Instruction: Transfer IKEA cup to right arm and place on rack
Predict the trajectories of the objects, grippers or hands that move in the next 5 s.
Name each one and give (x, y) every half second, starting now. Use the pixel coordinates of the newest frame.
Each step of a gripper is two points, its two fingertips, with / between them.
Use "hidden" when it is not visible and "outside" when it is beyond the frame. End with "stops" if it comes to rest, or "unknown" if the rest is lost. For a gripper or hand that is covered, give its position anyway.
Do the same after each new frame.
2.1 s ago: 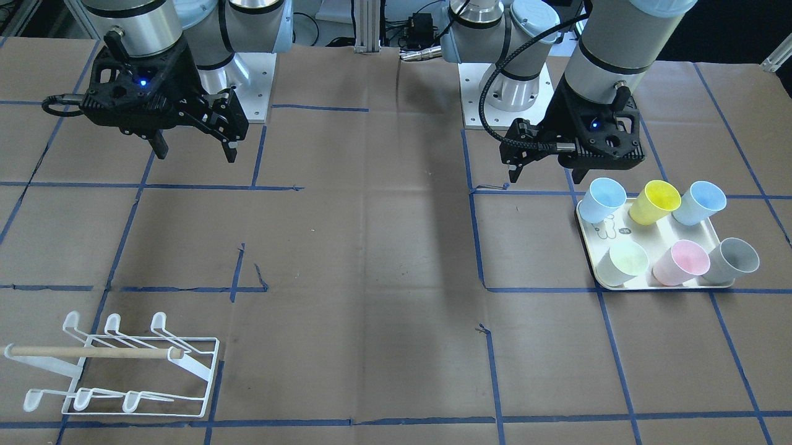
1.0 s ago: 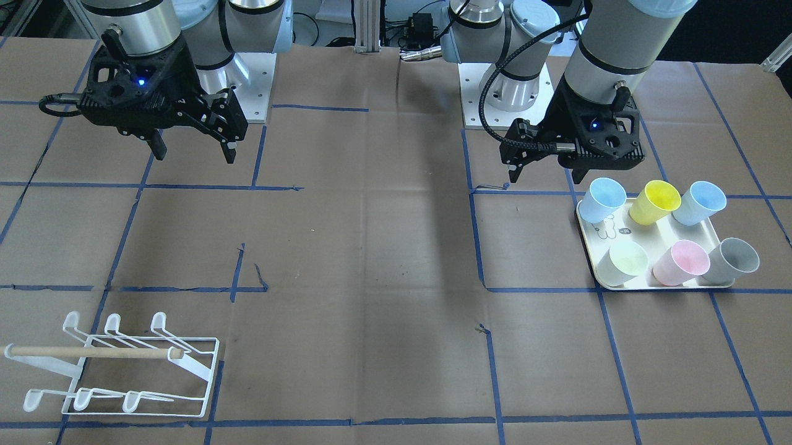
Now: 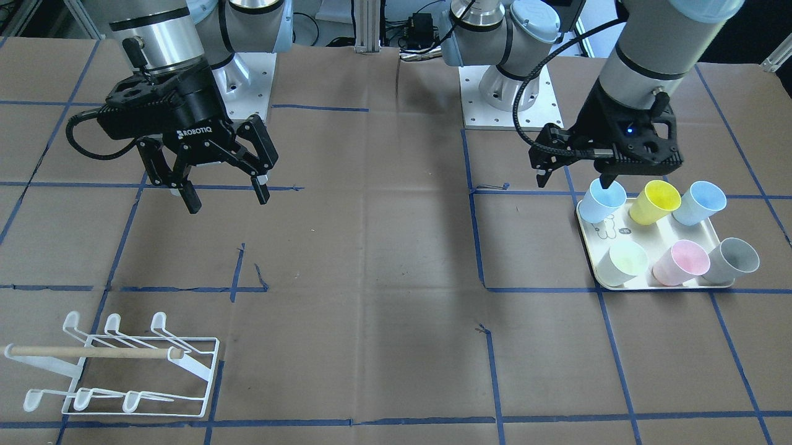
white cup: (622, 262) (622, 262) (622, 262) (622, 262) (622, 262) (630, 262) (644, 262) (658, 262) (631, 267) (598, 272) (539, 257)
robot's left gripper: (602, 185)/(544, 183) (684, 195)/(629, 194) (695, 221)/(644, 220) (659, 247)/(613, 247) (623, 252)/(581, 251) (619, 253)/(582, 253) (614, 253)/(608, 253) (640, 249)/(638, 249) (688, 248)/(687, 248) (622, 261)/(620, 260) (523, 234)/(522, 233)
robot's right gripper: (264, 200)/(202, 209) (291, 198)/(244, 211) (300, 182)/(278, 199) (302, 181)/(292, 194) (306, 182)/(297, 196) (307, 187)/(299, 200) (308, 188)/(299, 201) (309, 189)/(300, 202) (312, 187)/(303, 200) (307, 182)/(306, 195) (310, 178)/(308, 192)

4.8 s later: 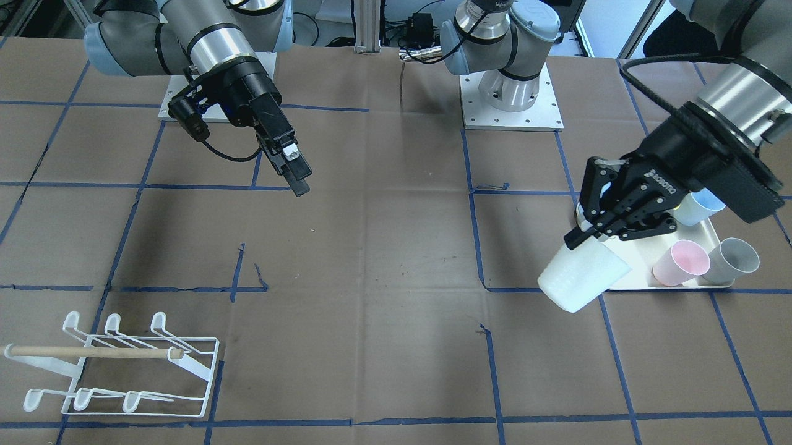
white cup: (582, 274) (497, 239) (441, 213) (413, 198) (386, 183) stops
robot's left gripper: (573, 249)/(571, 248) (480, 213)/(479, 212) (415, 177)/(414, 176) (379, 160)/(378, 159) (373, 158)/(372, 157) (377, 160)/(376, 159) (378, 161)/(377, 159) (378, 161)/(377, 159) (378, 161)/(377, 159) (379, 161)/(378, 159) (396, 175)/(371, 140)
robot's right gripper: (305, 177)/(305, 192) (318, 180)/(317, 191) (323, 181)/(325, 189) (345, 185)/(342, 192) (355, 184)/(350, 191) (357, 186)/(352, 191) (362, 189)/(356, 193) (378, 188)/(368, 192) (382, 193)/(372, 195) stops

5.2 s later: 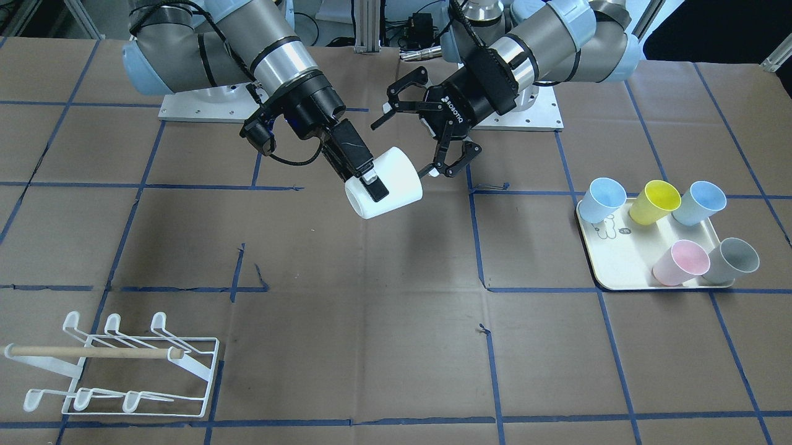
white cup: (384, 183) (303, 231) (222, 279) (169, 322) (133, 362) (97, 402) (114, 407) (134, 410) (143, 404) stops
robot's left gripper: (406, 178)/(373, 135) (457, 184)/(416, 139) (526, 206)/(479, 180) (579, 206)/(527, 201) (598, 189)/(538, 192) (586, 188)/(527, 190) (590, 183)/(531, 183) (650, 161)/(597, 161) (660, 149)/(613, 148) (643, 175)/(599, 173) (616, 192)/(576, 190)
robot's right gripper: (381, 198)/(373, 201) (338, 233)/(330, 236) (239, 280)/(220, 287) (149, 333)/(106, 338) (113, 386)/(57, 392) (113, 413)/(60, 418) (124, 411)/(74, 415) (133, 407)/(83, 410) (142, 401)/(76, 405) (128, 385)/(54, 392) (143, 312)/(67, 325)

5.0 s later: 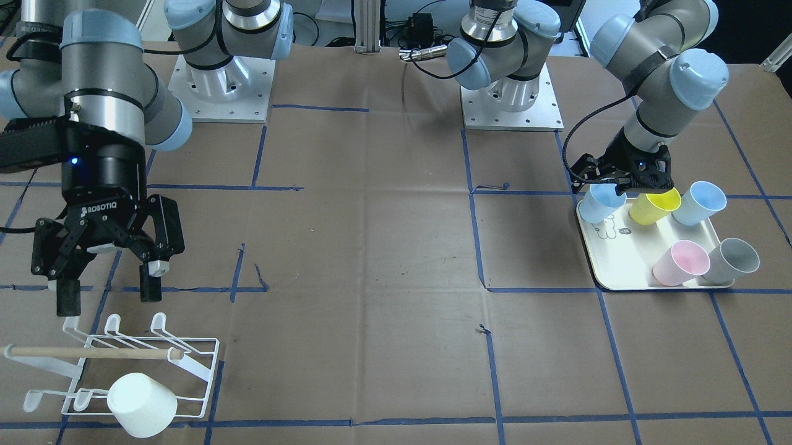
light blue cup: (603, 200) (602, 201) (613, 204) (635, 208) (644, 223) (637, 252) (583, 265) (504, 270) (449, 260) (411, 240) (392, 230)
robot's left gripper: (615, 192)/(575, 191) (614, 194)/(576, 193) (603, 196)/(583, 195) (604, 199)/(603, 199) (668, 198)/(667, 198) (661, 227)/(660, 226) (560, 241)/(559, 240) (482, 240)/(481, 239) (425, 223)/(424, 222) (395, 204)/(394, 203) (391, 199)/(390, 198)
robot's right gripper: (149, 302)/(73, 317) (217, 232)/(160, 255) (266, 203)/(237, 232) (285, 188)/(279, 216) (283, 183)/(287, 211) (281, 189)/(285, 215) (280, 190)/(284, 215) (281, 193)/(284, 217) (297, 201)/(302, 217) (325, 209)/(328, 215) (346, 211)/(346, 212)

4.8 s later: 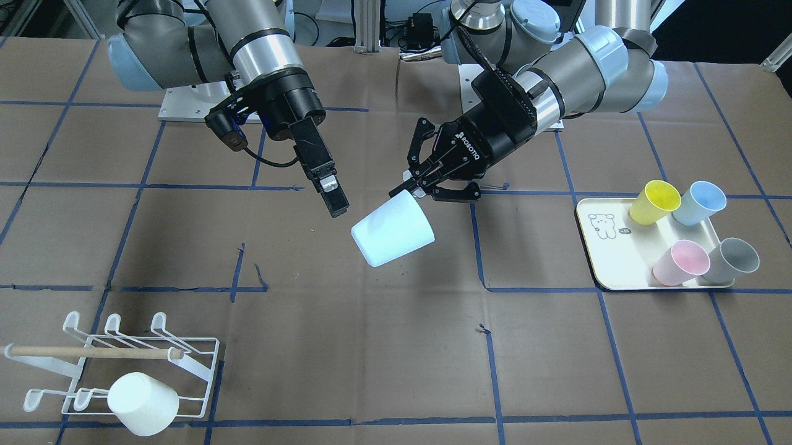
light blue cup: (392, 230) (391, 230) (391, 230) (391, 230) (390, 231) (385, 235) (380, 239) (361, 249) (266, 291) (163, 332) (60, 373)
robot's left gripper: (392, 200)/(391, 199) (391, 200)/(390, 199) (390, 201)/(390, 200) (390, 202)/(390, 200) (390, 201)/(389, 200) (391, 199)/(390, 198) (410, 215)/(384, 179) (470, 234)/(425, 182) (555, 273)/(498, 233) (615, 298)/(549, 281) (601, 217)/(540, 215)
robot's right gripper: (339, 210)/(338, 213) (350, 217)/(350, 216) (368, 233)/(368, 228) (379, 242)/(377, 235) (387, 243)/(383, 237) (391, 244)/(387, 239) (390, 245)/(387, 240) (360, 266)/(359, 259) (261, 307)/(256, 303) (151, 340)/(128, 337) (38, 384)/outside

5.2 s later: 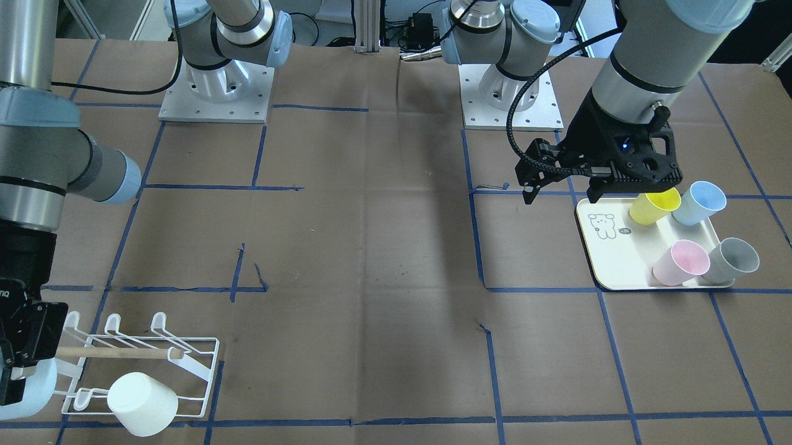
light blue cup: (20, 389) (14, 397) (8, 404) (23, 401) (39, 402) (51, 403) stops
robot's left gripper: (588, 199)/(529, 200) (572, 188)/(514, 190) stops
robot's right gripper: (7, 402)/outside outside outside (25, 415)/outside (29, 409)/outside (17, 411)/outside (2, 394)/outside (91, 345)/(13, 346) (160, 280)/(88, 282) (198, 204)/(131, 202) (222, 172)/(156, 170)

